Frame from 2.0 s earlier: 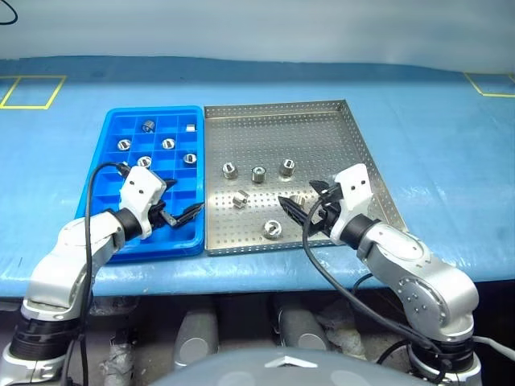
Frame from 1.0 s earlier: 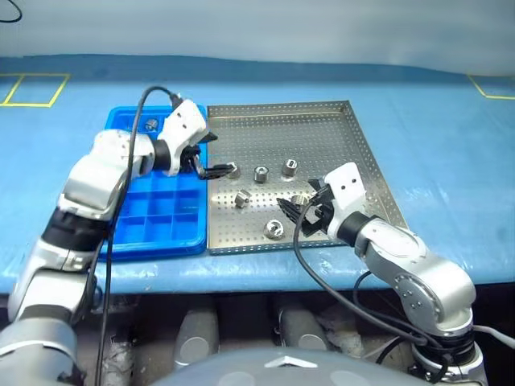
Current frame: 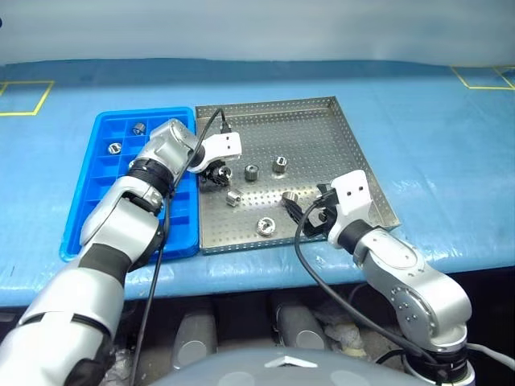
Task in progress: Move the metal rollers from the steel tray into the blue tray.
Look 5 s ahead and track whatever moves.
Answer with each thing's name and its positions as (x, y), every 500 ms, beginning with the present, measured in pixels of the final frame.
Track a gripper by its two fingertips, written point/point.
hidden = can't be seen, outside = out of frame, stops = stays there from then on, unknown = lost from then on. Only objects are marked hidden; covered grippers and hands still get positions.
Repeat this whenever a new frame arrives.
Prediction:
metal roller: (224, 173) (217, 133) (134, 150) (118, 176) hidden (105, 185) (105, 185) hidden hidden hidden hidden
metal roller: (234, 198) (232, 197) (241, 196) (245, 195) (242, 195) (238, 195) (237, 195) (209, 184) (162, 165) hidden hidden
metal roller: (251, 173) (250, 172) (260, 172) (264, 172) (261, 172) (255, 171) (254, 171) (257, 172) (262, 172) (265, 172) (267, 172)
metal roller: (279, 165) (277, 164) (286, 165) (291, 166) (288, 165) (283, 164) (282, 164) (285, 165) (290, 165) (293, 166) (296, 166)
metal roller: (290, 199) (288, 199) (296, 199) (300, 199) (297, 199) (293, 198) (292, 198) (295, 199) (299, 200) hidden hidden
metal roller: (266, 227) (264, 226) (272, 226) (276, 226) (273, 226) (269, 225) (268, 225) (270, 226) (273, 227) (276, 226) (279, 225)
left gripper: (224, 164)/(228, 182) (215, 125)/(225, 142) (130, 144)/(143, 152) (111, 171)/(128, 174) (187, 133)/(214, 150) (227, 174)/(246, 197) (235, 188)/(249, 206) (206, 178)/(220, 189) (156, 160)/(174, 167) (145, 170)/(170, 177) (147, 167)/(182, 178)
right gripper: (283, 199)/(317, 185) (285, 197)/(318, 183) (274, 197)/(307, 182) (269, 198)/(301, 182) (273, 197)/(306, 183) (276, 198)/(309, 185) (277, 198)/(310, 186) (273, 199)/(305, 185) (261, 203)/(292, 186) (251, 205)/(279, 184) (250, 206)/(278, 183)

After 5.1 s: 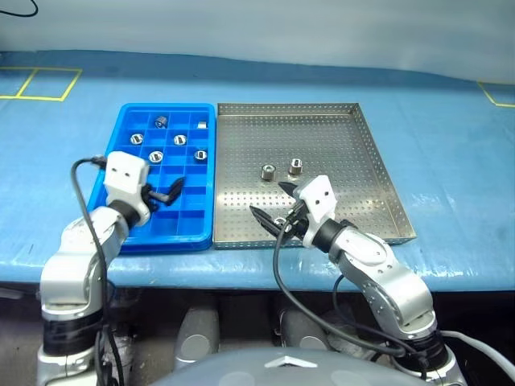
metal roller: hidden (117, 179) (112, 181) (110, 183) (106, 184) hidden (130, 172) (121, 177) (112, 181) (110, 183) (113, 180)
metal roller: hidden hidden (132, 210) (132, 210) hidden (144, 203) (148, 201) (141, 205) (134, 209) stops
metal roller: (268, 172) (264, 172) (260, 172) (245, 160) (198, 145) (123, 184) (101, 219) (101, 226) (100, 232) stops
metal roller: (296, 166) (291, 165) (287, 165) (286, 165) (285, 165) (299, 167) (302, 168) (295, 166) (288, 165) (286, 164) (285, 161)
metal roller: hidden hidden (297, 200) (296, 200) (293, 199) hidden (311, 204) (304, 202) (297, 200) stops
left gripper: (147, 166)/(184, 178) (213, 155)/(238, 170) (252, 156)/(269, 172) (238, 152)/(254, 166) (193, 137)/(213, 147) (115, 176)/(141, 185) (101, 208)/(129, 216) (153, 189)/(181, 203) (204, 171)/(232, 190) (215, 174)/(244, 191) (208, 184)/(239, 200)
right gripper: (249, 206)/(278, 183) (258, 203)/(288, 182) (264, 200)/(295, 181) (265, 199)/(297, 180) (259, 200)/(290, 179) (234, 210)/(260, 184) (227, 217)/(251, 189) (248, 194)/(272, 176) (269, 171)/(294, 162) (270, 162)/(295, 158) (269, 159)/(290, 155)

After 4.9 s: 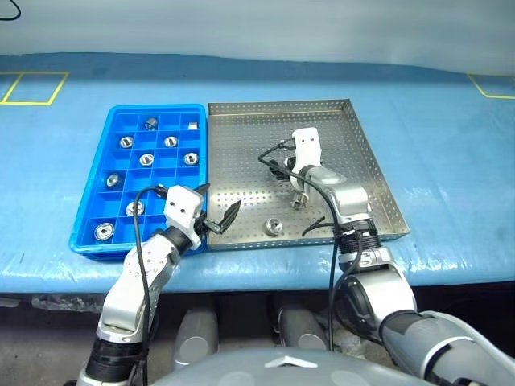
metal roller: (113, 180) (111, 181) (131, 171) (136, 169) (140, 167) (160, 160) (176, 154) (179, 153) (182, 152) (182, 152) (134, 170)
metal roller: (135, 209) (134, 209) (150, 200) (155, 198) (159, 197) (175, 190) (190, 185) (192, 184) (194, 184) (195, 183) hidden
metal roller: (104, 232) (102, 232) hidden hidden hidden (144, 206) (159, 198) (161, 197) (163, 196) (164, 195) (121, 220)
metal roller: (289, 164) (271, 147) (203, 151) (198, 163) (193, 164) (192, 166) (198, 155) (211, 159) (223, 163) (229, 165) (186, 172)
metal roller: (299, 200) (295, 200) (312, 206) (316, 206) (319, 208) (334, 215) (348, 221) (350, 223) (352, 224) (353, 224) (316, 205)
metal roller: (274, 227) (272, 226) hidden hidden hidden hidden hidden hidden hidden (317, 241) (287, 232)
left gripper: (210, 183)/(241, 200) (200, 187)/(233, 199) (152, 196)/(190, 205) (151, 199)/(190, 207) (150, 202)/(189, 209) (134, 210)/(176, 212) (138, 208)/(180, 210) (142, 204)/(184, 207) (146, 200)/(188, 203) (150, 191)/(192, 198) (187, 173)/(221, 187)
right gripper: (270, 162)/(293, 159) (262, 150)/(277, 139) (196, 158)/(209, 148) (191, 169)/(205, 159) (187, 171)/(201, 160) (185, 173)/(200, 161) (191, 162)/(206, 151) (198, 164)/(217, 151) (206, 165)/(227, 152) (221, 146)/(245, 133) (310, 181)/(333, 167)

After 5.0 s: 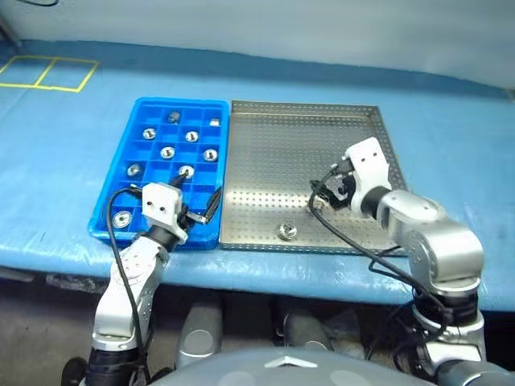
metal roller: (134, 170) (110, 183) (112, 182) (113, 181) (122, 176) (142, 167) (143, 166) (127, 174) (105, 184) (109, 183) (113, 180)
metal roller: hidden (132, 211) (133, 210) (134, 209) hidden (163, 195) (165, 194) hidden (130, 212) (132, 211) hidden
metal roller: (121, 220) (101, 234) (103, 233) (104, 232) (112, 227) (130, 215) hidden (115, 224) (98, 236) (101, 235) (104, 232)
metal roller: (186, 172) (163, 179) (165, 179) (167, 178) (175, 175) (193, 171) (194, 170) (188, 172) hidden (163, 179) (167, 178)
metal roller: (316, 205) (295, 199) (284, 183) (273, 168) (242, 160) (211, 180) (210, 196) (205, 197) hidden (184, 204) (188, 202)
metal roller: (287, 232) (270, 227) (272, 227) (273, 227) (277, 228) hidden hidden (283, 229) (270, 226) (268, 228) (255, 185)
left gripper: (187, 173)/(221, 187) (208, 175)/(240, 193) (197, 175)/(230, 190) (186, 175)/(221, 187) (163, 181)/(201, 190) (143, 191)/(183, 197) (151, 183)/(191, 190) (174, 172)/(210, 184) (193, 167)/(228, 183) (190, 175)/(224, 188) (169, 173)/(206, 183)
right gripper: (310, 181)/(333, 167) (289, 192)/(316, 182) (275, 181)/(300, 171) (261, 169)/(283, 159) (229, 164)/(248, 155) (202, 186)/(218, 176) (213, 184)/(238, 170) (245, 185)/(271, 173) (253, 226)/(278, 209) (260, 233)/(275, 220) (245, 189)/(262, 176)

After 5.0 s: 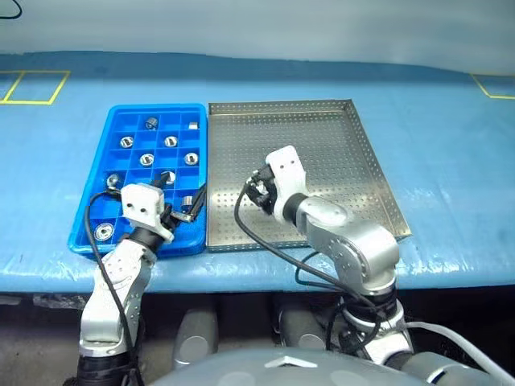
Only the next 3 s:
metal roller: (113, 180) (138, 168) (163, 159) (170, 156) (163, 158) hidden (113, 180)
metal roller: hidden (156, 198) (178, 188) (184, 187) (178, 189) hidden (134, 209)
metal roller: (104, 232) hidden (147, 204) (153, 201) (138, 209) (107, 229) (102, 232)
metal roller: (167, 178) (190, 171) (213, 166) (218, 166) (203, 169) (175, 175) hidden
metal roller: (188, 202) (198, 199) hidden hidden (220, 195) (192, 201) (187, 202)
metal roller: (255, 185) (199, 185) (180, 206) (196, 209) (189, 215) (166, 230) (162, 232)
left gripper: (169, 173)/(206, 183) (124, 196)/(167, 201) (114, 210)/(159, 212) (126, 196)/(170, 201) (153, 171)/(193, 183) (177, 160)/(213, 175) (183, 161)/(218, 176)
right gripper: (245, 189)/(262, 176) (192, 191)/(207, 178) (172, 212)/(188, 199) (191, 212)/(208, 197) (217, 194)/(238, 177) (264, 188)/(289, 178) (273, 189)/(299, 182)

